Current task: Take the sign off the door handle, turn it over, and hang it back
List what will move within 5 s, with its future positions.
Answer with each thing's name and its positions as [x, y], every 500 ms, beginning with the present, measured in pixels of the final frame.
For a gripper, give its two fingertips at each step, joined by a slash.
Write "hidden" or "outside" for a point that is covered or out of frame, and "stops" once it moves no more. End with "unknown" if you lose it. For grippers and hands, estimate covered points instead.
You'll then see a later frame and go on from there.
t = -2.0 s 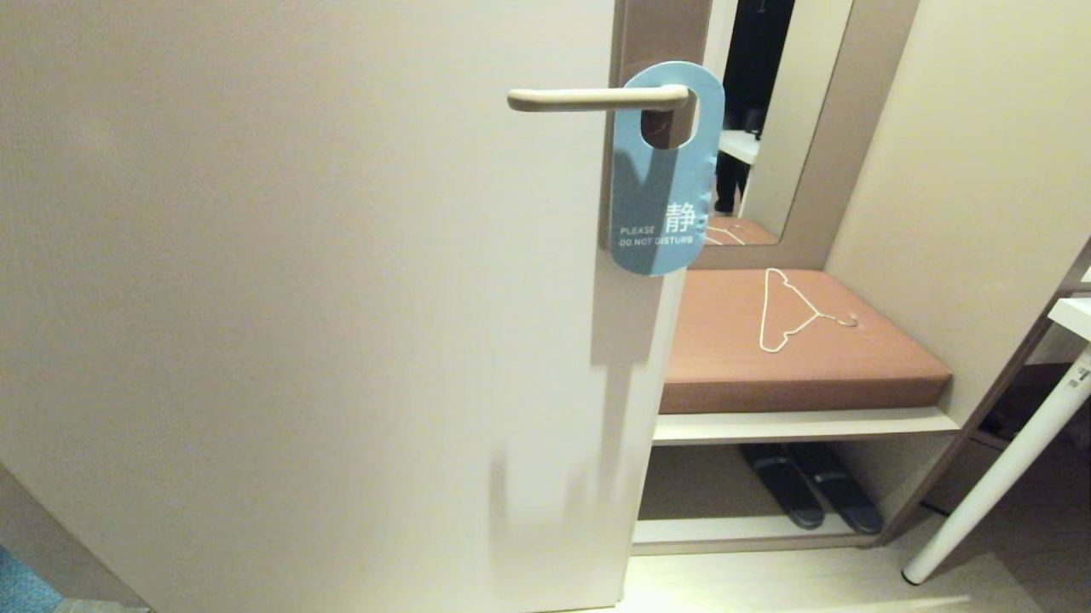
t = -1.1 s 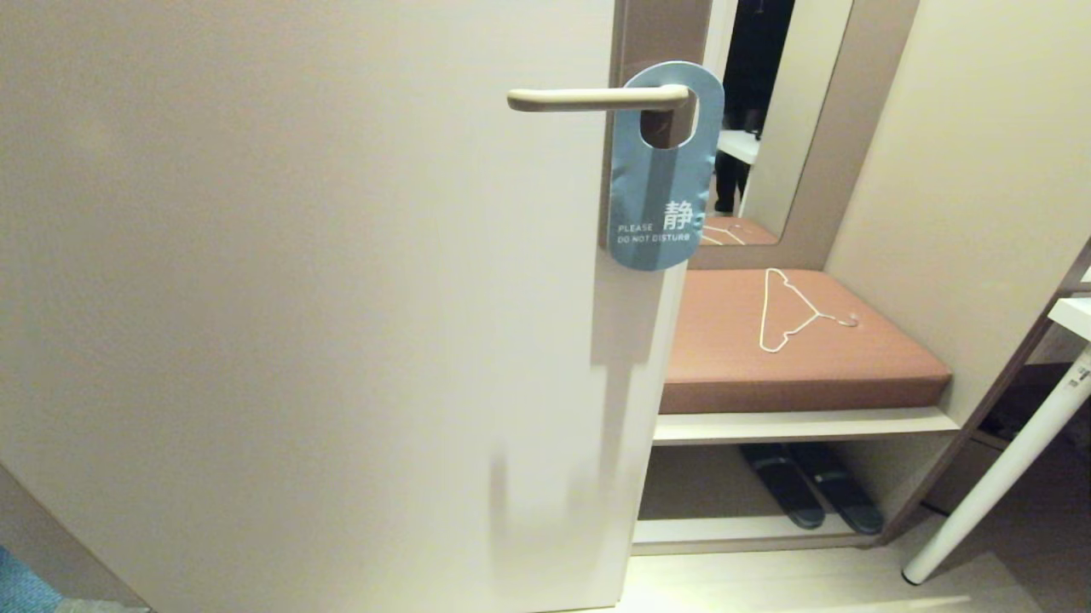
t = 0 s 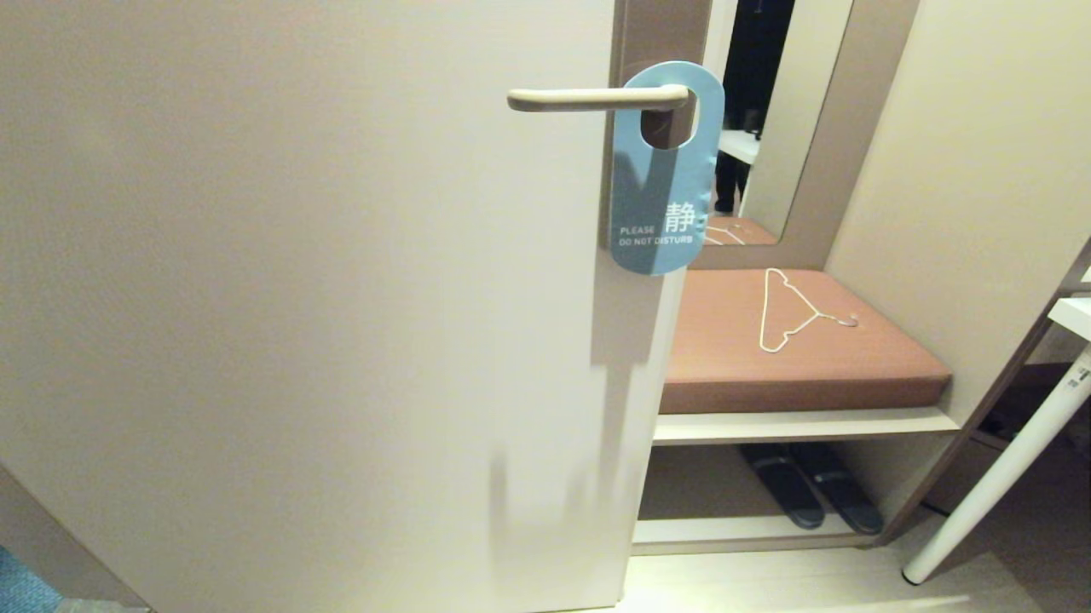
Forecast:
robot's right gripper: outside outside outside [1029, 249]/[1031, 249] [913, 219]/[915, 219] [861, 185]/[861, 184] [801, 200]/[801, 199] [757, 197]/[757, 196] [747, 199]/[746, 199] [742, 194]/[741, 194] [727, 181]/[727, 181]

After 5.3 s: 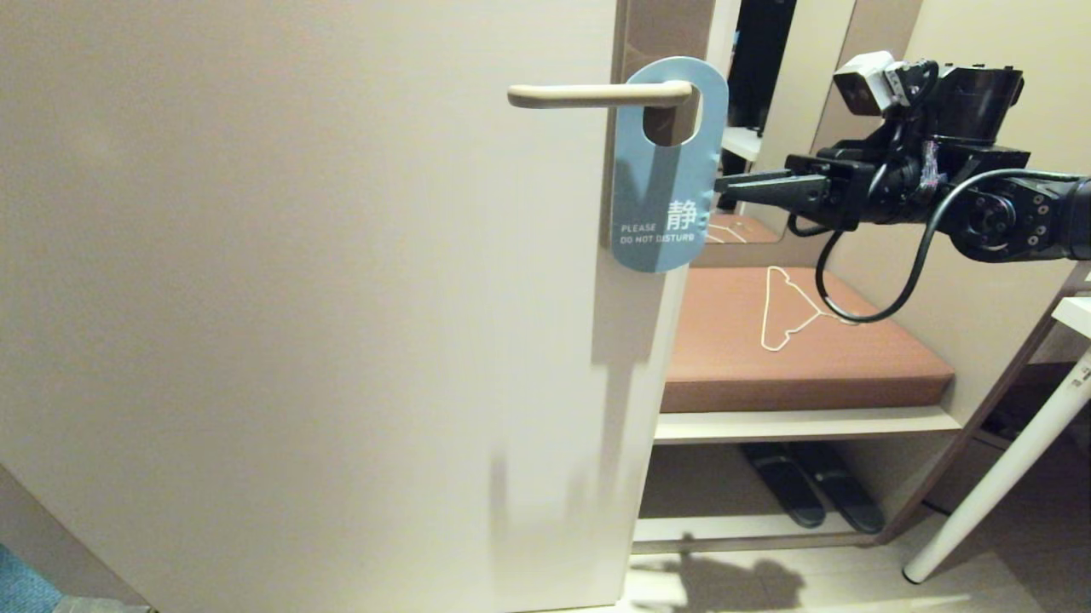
robot's right gripper: [728, 187]/[715, 180] [736, 192]/[709, 180] [749, 195]/[710, 179] [750, 193]/[704, 175] [742, 193]/[693, 173] [737, 194]/[687, 173] [726, 204]/[672, 182] [706, 204]/[657, 182] [689, 201]/[642, 181] [687, 187]/[642, 174] [686, 184]/[641, 171]

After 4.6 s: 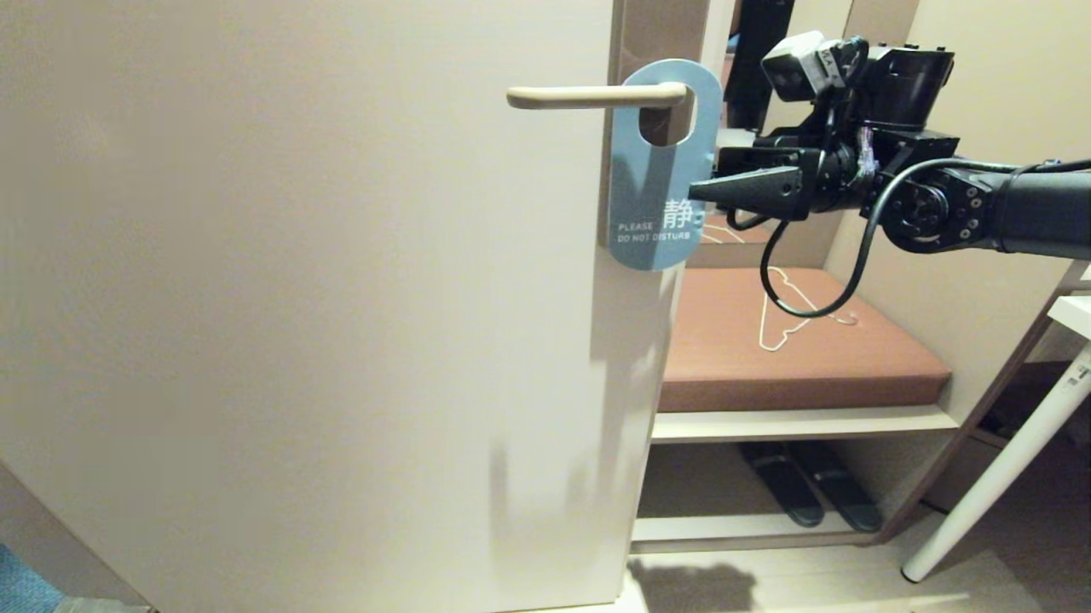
blue do-not-disturb sign: [663, 165] [662, 164] [666, 168] [671, 171] [673, 166] [673, 161] [677, 157] [680, 150] [679, 144] [673, 143] [667, 144]
robot's right gripper: [687, 186]/[642, 174] [686, 184]/[641, 171] [676, 179]/[645, 170] [660, 175]/[659, 174] [662, 173]/[661, 173] [660, 168]/[659, 168] [664, 163]/[663, 163] [665, 157]/[664, 157] [664, 150]/[664, 150] [658, 148]/[658, 148] [648, 146]/[648, 146]

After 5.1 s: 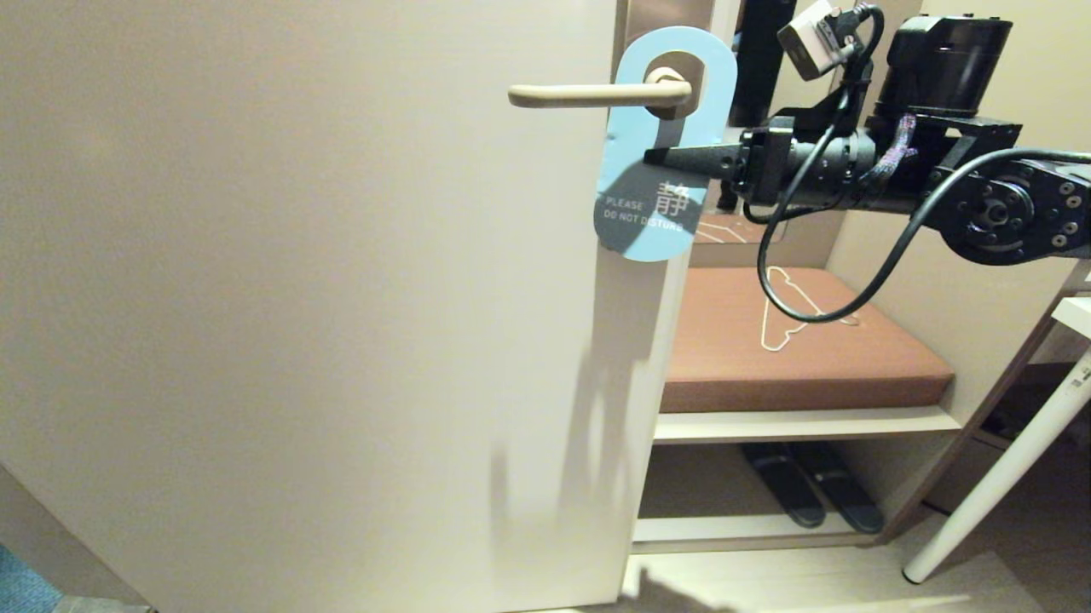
blue do-not-disturb sign: [665, 145] [664, 145] [653, 145] [654, 145] [668, 148] [674, 149] [658, 155] [644, 151] [631, 152] [615, 148] [602, 144]
robot's right gripper: [648, 150]/[648, 149] [646, 150]/[646, 150] [628, 152]/[629, 152] [631, 161]/[633, 161] [646, 160]/[648, 160] [651, 162]/[652, 162] [635, 168]/[637, 168] [622, 170]/[624, 169] [612, 164]/[614, 164] [596, 167]/[598, 167] [585, 170]/[587, 170]

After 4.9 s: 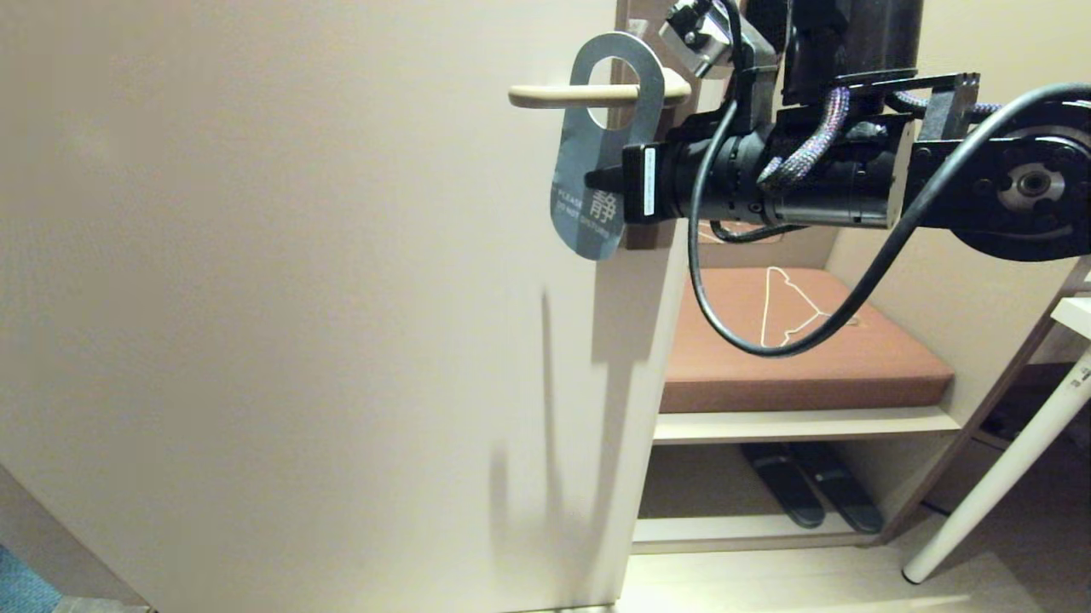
blue do-not-disturb sign: [607, 146] [589, 141] [576, 139] [565, 135] [551, 138] [538, 140] [529, 140] [521, 138] [506, 134] [489, 132] [498, 124]
robot's right gripper: [588, 170]/[590, 170] [570, 169]/[572, 168] [561, 168]/[563, 168] [550, 169]/[552, 168] [537, 173]/[539, 173] [527, 172]/[529, 172] [512, 175]/[514, 174] [506, 176]/[509, 176] [490, 171]/[493, 171] [466, 170]/[469, 170] [471, 167]/[473, 167]

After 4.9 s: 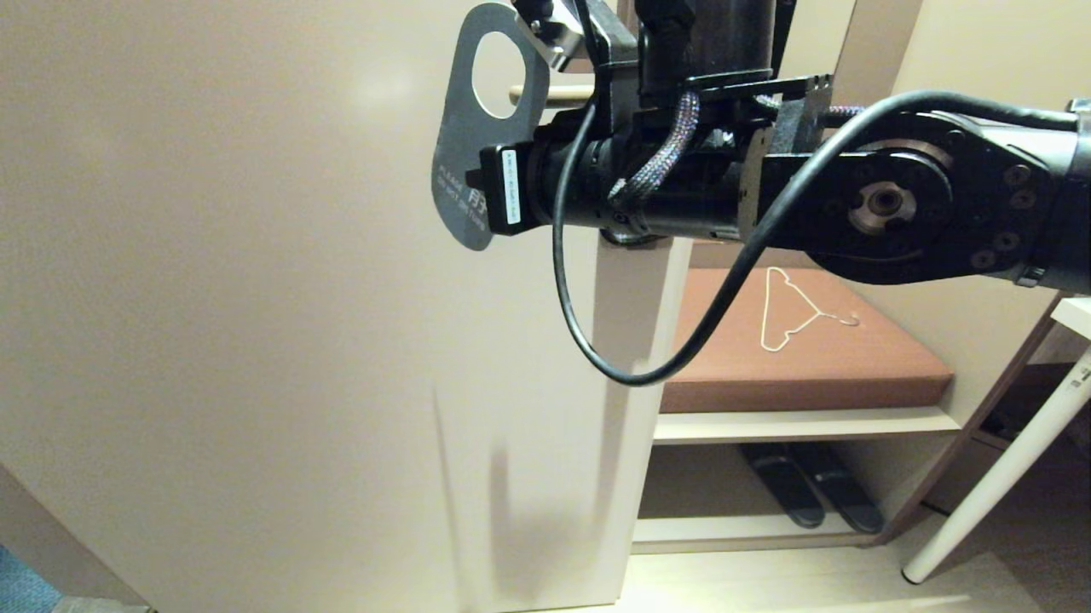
blue do-not-disturb sign: [489, 128] [523, 113] [619, 104] [751, 161] [904, 263] [1057, 365] [1089, 513] [1089, 599] [1089, 611] stops
robot's right gripper: [466, 167]/[469, 167] [492, 166]/[495, 166] [554, 159]/[557, 159] [746, 186]/[748, 185] [948, 214]/[950, 214] [1055, 362]/[1058, 361] outside outside outside stops

